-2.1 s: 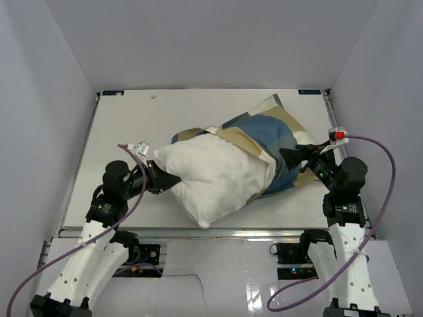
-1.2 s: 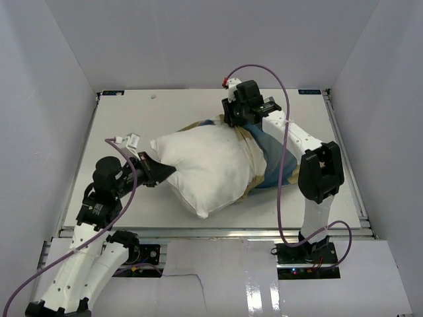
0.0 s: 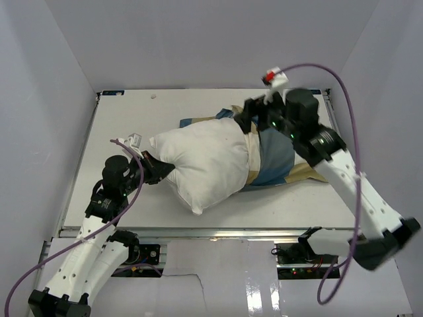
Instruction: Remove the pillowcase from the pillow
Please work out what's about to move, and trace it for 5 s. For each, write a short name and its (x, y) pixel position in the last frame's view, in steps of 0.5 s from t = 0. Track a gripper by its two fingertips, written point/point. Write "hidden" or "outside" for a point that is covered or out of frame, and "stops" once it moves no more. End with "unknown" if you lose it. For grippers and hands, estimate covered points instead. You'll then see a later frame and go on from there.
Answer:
white pillow: (222, 157) (226, 151) (226, 149) (226, 149) (225, 147) (223, 142) (216, 140) (204, 142) (218, 150) (215, 148) (213, 152)
blue and tan patchwork pillowcase: (272, 147) (276, 140) (277, 140) (277, 140) (276, 140) (272, 139) (261, 142) (249, 146) (260, 137) (255, 134) (260, 137)
robot's left gripper: (174, 165)/(174, 165) (178, 157)/(178, 157) (178, 153)/(178, 153) (178, 153)/(178, 153) (178, 152)/(178, 152) (176, 136)/(176, 136) (173, 132)/(173, 132) (164, 131)/(164, 131) (177, 155)/(177, 155) (177, 155)/(177, 155) (175, 138)/(175, 138)
robot's right gripper: (234, 116)/(254, 107) (254, 187)/(266, 182) (246, 185)/(257, 182) (237, 186)/(247, 183) (248, 179)/(248, 179) (263, 173)/(263, 173) (281, 164)/(281, 164) (293, 164)/(294, 164) (259, 152)/(274, 146) (263, 142)/(267, 141) (290, 127)/(290, 127)

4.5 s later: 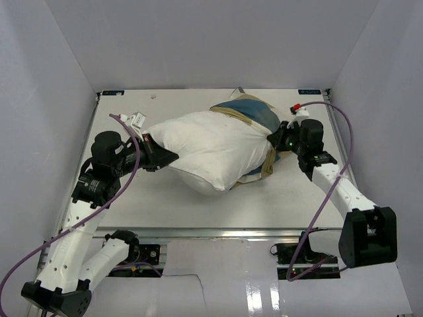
white pillow: (215, 147) (213, 153) (212, 160) (215, 173) (210, 171) (203, 164) (200, 161) (211, 153) (218, 142) (215, 138) (211, 136)
blue and tan patchwork pillowcase: (254, 134) (260, 137) (265, 138) (256, 132) (256, 138) (267, 147) (270, 150) (276, 143) (274, 135) (270, 138) (267, 141)
robot's left gripper: (177, 155)/(177, 155) (175, 138)/(175, 138) (170, 172)/(170, 172) (177, 197)/(177, 197) (175, 195)/(175, 195) (144, 159)/(144, 159) (139, 164)/(139, 164) (164, 163)/(164, 163) (169, 131)/(169, 131) (169, 133)/(169, 133) (148, 120)/(148, 120)
robot's right gripper: (269, 137)/(270, 137) (289, 128)/(289, 128) (281, 124)/(293, 128) (235, 113)/(251, 104) (226, 121)/(226, 121) (260, 122)/(260, 122) (261, 116)/(272, 119) (259, 120)/(277, 116) (262, 180)/(275, 177) (257, 175)/(263, 175) (288, 164)/(288, 164)

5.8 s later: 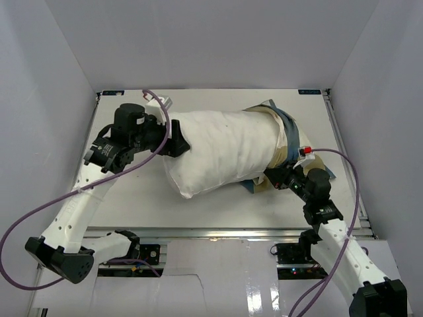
white pillow: (225, 148) (221, 152) (215, 156) (211, 158) (204, 159) (186, 185) (184, 174) (182, 158) (136, 131) (144, 140) (156, 147)
blue and tan patchwork pillowcase: (286, 145) (287, 145) (287, 143) (286, 143) (277, 147) (251, 161) (271, 158) (291, 154) (249, 134) (250, 138) (258, 137)
robot's left gripper: (172, 141)/(190, 147) (167, 119)/(189, 128) (223, 157)/(241, 171) (228, 170)/(244, 182) (221, 169)/(221, 169) (193, 166)/(193, 166) (156, 156)/(156, 156) (165, 129)/(165, 129) (132, 115)/(132, 115) (145, 127)/(145, 127) (163, 133)/(163, 133)
robot's right gripper: (264, 170)/(264, 170) (266, 173)/(266, 173) (266, 175)/(266, 175) (267, 177)/(267, 177) (269, 172)/(269, 172) (290, 149)/(290, 149) (317, 153)/(317, 153) (331, 130)/(331, 130) (294, 129)/(294, 129) (285, 170)/(285, 170) (281, 172)/(287, 175)

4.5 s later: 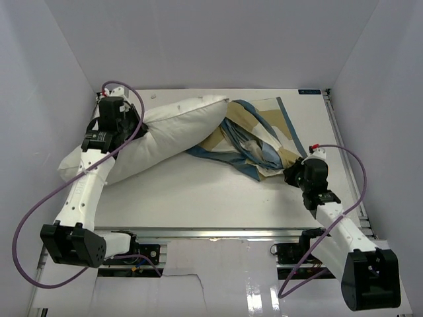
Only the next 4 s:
white pillow: (144, 140) (157, 147) (169, 155) (172, 156) (164, 148) (152, 149) (151, 148) (156, 147) (161, 147)
blue and tan patchwork pillowcase: (250, 138) (258, 137) (267, 136) (271, 136) (271, 136) (276, 144) (277, 149) (274, 150) (270, 152)
robot's left gripper: (145, 127)/(145, 127) (163, 133)/(163, 133) (166, 125)/(182, 128) (189, 142)/(207, 147) (188, 130)/(188, 130) (144, 116)/(144, 116) (151, 111)/(151, 111) (158, 114)/(171, 107) (170, 145)/(185, 152)
robot's right gripper: (285, 170)/(285, 170) (281, 172)/(287, 175) (269, 155)/(286, 155) (260, 135)/(277, 133) (258, 140)/(266, 141) (278, 150)/(283, 153) (276, 148)/(280, 152) (257, 131)/(271, 133) (259, 153)/(277, 149)

